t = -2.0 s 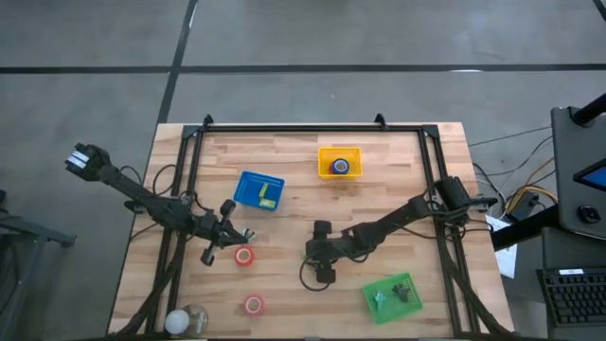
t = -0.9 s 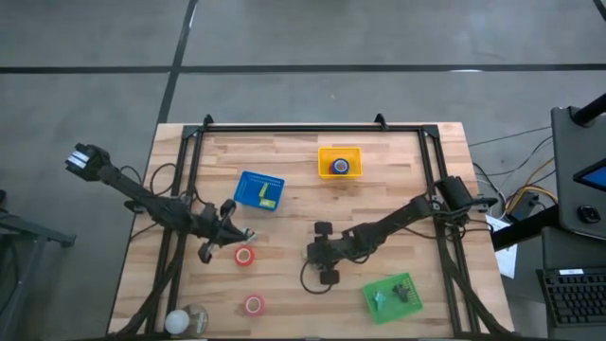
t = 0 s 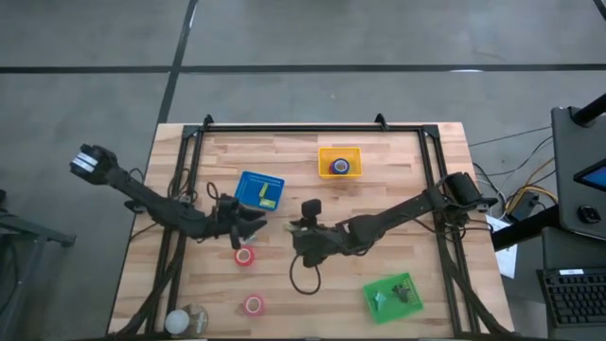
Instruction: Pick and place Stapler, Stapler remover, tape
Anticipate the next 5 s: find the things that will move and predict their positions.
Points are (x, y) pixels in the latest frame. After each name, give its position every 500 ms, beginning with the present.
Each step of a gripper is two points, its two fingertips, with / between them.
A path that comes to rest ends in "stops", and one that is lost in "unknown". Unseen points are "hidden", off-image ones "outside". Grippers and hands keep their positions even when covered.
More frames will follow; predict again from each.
small yellow stapler: (292, 227) (287, 224) (285, 222) (273, 209) (261, 196) (252, 196) stops
robot's left gripper: (265, 213)/(266, 220) (274, 212)/(277, 222) (281, 215)/(285, 224) (284, 218)/(284, 219) (264, 198)/(266, 200) (251, 184)/(254, 186) (252, 184)/(253, 185) (251, 183)/(255, 185) (247, 178)/(256, 183) (252, 185)/(260, 190) (258, 196)/(264, 203)
robot's right gripper: (292, 230)/(292, 223) (287, 226)/(287, 219) (285, 224)/(285, 217) (285, 225)/(285, 217) (305, 229)/(307, 215) (313, 239)/(315, 225) stops

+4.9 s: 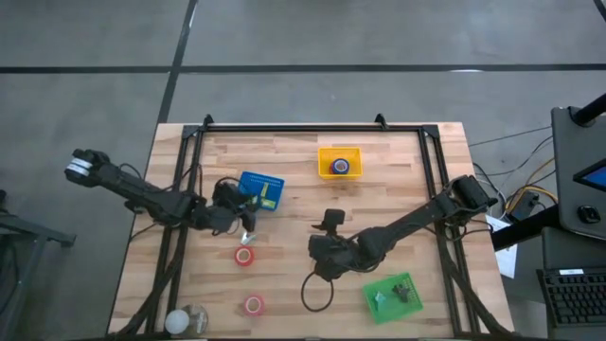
silver staple remover: (248, 236) (248, 236) (248, 236) (248, 236) (248, 236) (248, 236) (248, 236) (248, 236) (250, 234) (259, 232) (273, 237)
robot's left gripper: (256, 194)/(263, 201) (258, 211)/(263, 220) (250, 216)/(255, 226) (246, 213)/(251, 222) (241, 205)/(247, 212) (250, 226)/(254, 233) (247, 228)/(252, 234) (242, 227)/(248, 231) (246, 232)/(249, 233) (260, 227)/(260, 227) (272, 230)/(272, 230)
robot's right gripper: (310, 239)/(313, 226) (305, 247)/(307, 232) (300, 248)/(302, 233) (295, 242)/(296, 227) (289, 244)/(288, 229) (288, 247)/(286, 233) (293, 251)/(291, 237) (296, 253)/(294, 239) (296, 253)/(295, 239) (295, 253)/(293, 239) (288, 252)/(287, 238)

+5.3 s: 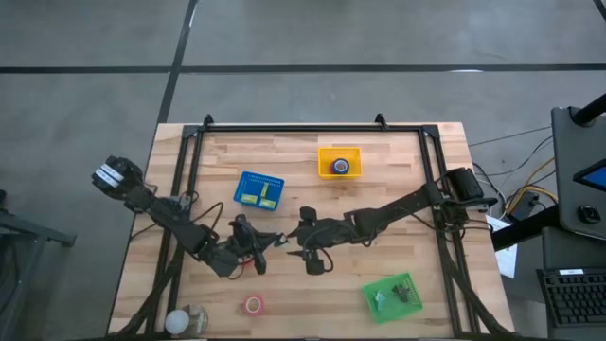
silver staple remover: (280, 241) (281, 242) (281, 242) (311, 248) (358, 260) hidden hidden (389, 292) stops
robot's left gripper: (280, 235)/(280, 235) (280, 235)/(280, 235) (280, 235)/(280, 235) (279, 230)/(281, 234) (279, 227)/(283, 232) (279, 227)/(282, 232) (279, 227)/(282, 232) (280, 229)/(283, 234) (283, 244)/(285, 250) (268, 255)/(270, 261) (254, 258)/(258, 268)
robot's right gripper: (288, 252)/(286, 238) (288, 253)/(287, 242) (287, 247)/(287, 246) (303, 248)/(303, 248) (368, 263)/(368, 263) (394, 282)/(394, 282) (400, 281)/(400, 281) (399, 298)/(399, 298) (396, 296)/(397, 293) (381, 295)/(381, 287) (374, 289)/(373, 282)

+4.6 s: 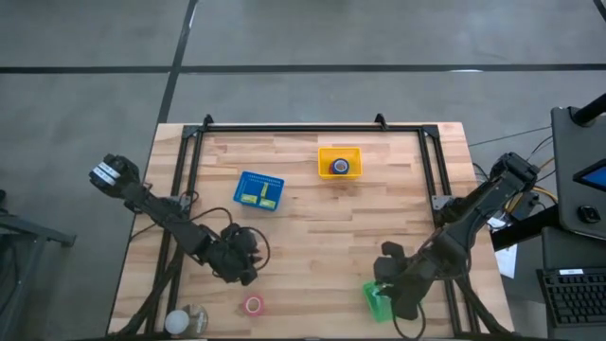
red tape roll: hidden (244, 256) (244, 256) (246, 256) (260, 254) (277, 254) (288, 259) (291, 260) (292, 262) (294, 265) (294, 273)
robot's left gripper: (263, 254)/(265, 261) (253, 259)/(257, 269) (247, 257)/(251, 267) (251, 259)/(255, 267) (261, 263)/(262, 266) (281, 260)/(282, 264) (292, 265)/(292, 270) (293, 266)/(293, 270) (293, 268)/(293, 271) (295, 271)/(294, 275) (294, 280)/(293, 285)
robot's right gripper: (378, 295)/(377, 286) (374, 288)/(373, 282) (373, 285)/(372, 281) (372, 284)/(372, 278) (363, 270)/(363, 266) (354, 263)/(354, 254) (348, 253)/(350, 242) (336, 251)/(338, 243) (325, 245)/(326, 237) (312, 246)/(314, 233) (299, 261)/(300, 246)

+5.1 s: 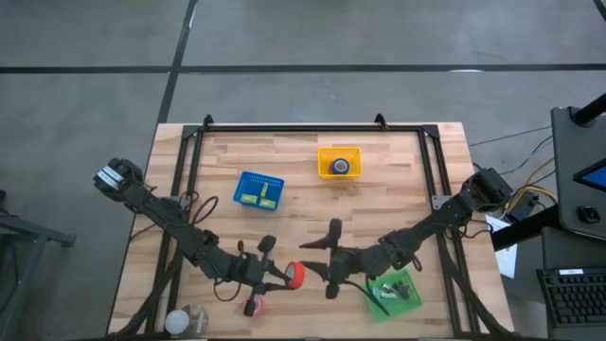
red tape roll: (294, 275) (291, 271) (292, 268) (292, 267) (293, 262) (310, 232) (328, 193) (344, 153) (345, 147) (346, 155) (347, 158)
robot's left gripper: (294, 281)/(293, 285) (289, 276)/(288, 281) (290, 275)/(289, 279) (291, 272)/(290, 277) (293, 265)/(291, 272) (292, 246)/(292, 265) (290, 247)/(291, 265) (290, 247)/(291, 265) (288, 247)/(290, 264) (286, 247)/(288, 264) (267, 257)/(271, 271)
robot's right gripper: (299, 262)/(300, 248) (302, 267)/(302, 253) (297, 265)/(298, 249) (295, 263)/(295, 252) (294, 255)/(294, 254) (311, 232)/(311, 231) (337, 171)/(338, 170) (355, 143)/(356, 142) (350, 145)/(351, 144) (346, 149)/(351, 144) (336, 163)/(345, 151)

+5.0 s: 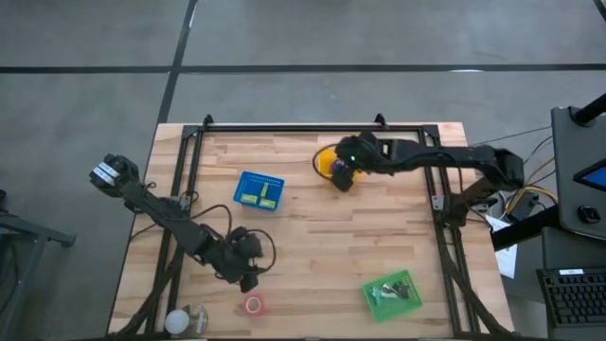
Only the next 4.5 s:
pink tape roll: (253, 305) (253, 305) (253, 305) (265, 280) (285, 238) (286, 230) (287, 222) (288, 218) (292, 214) (309, 190)
robot's left gripper: (267, 257)/(271, 271) (253, 287)/(254, 301) (258, 296)/(259, 308) (271, 280)/(271, 283) (283, 230)/(285, 233) (283, 214)/(285, 216) (282, 211)/(285, 213) (282, 210)/(285, 212) (281, 209)/(288, 215) (277, 205)/(290, 217)
robot's right gripper: (336, 163)/(345, 151) (332, 185)/(338, 171) (331, 190)/(337, 177) (332, 209)/(337, 195) (317, 244)/(318, 229) (304, 239)/(307, 221) (296, 229)/(300, 213) (290, 228)/(294, 215) (292, 223)/(293, 217) (309, 206)/(312, 201)

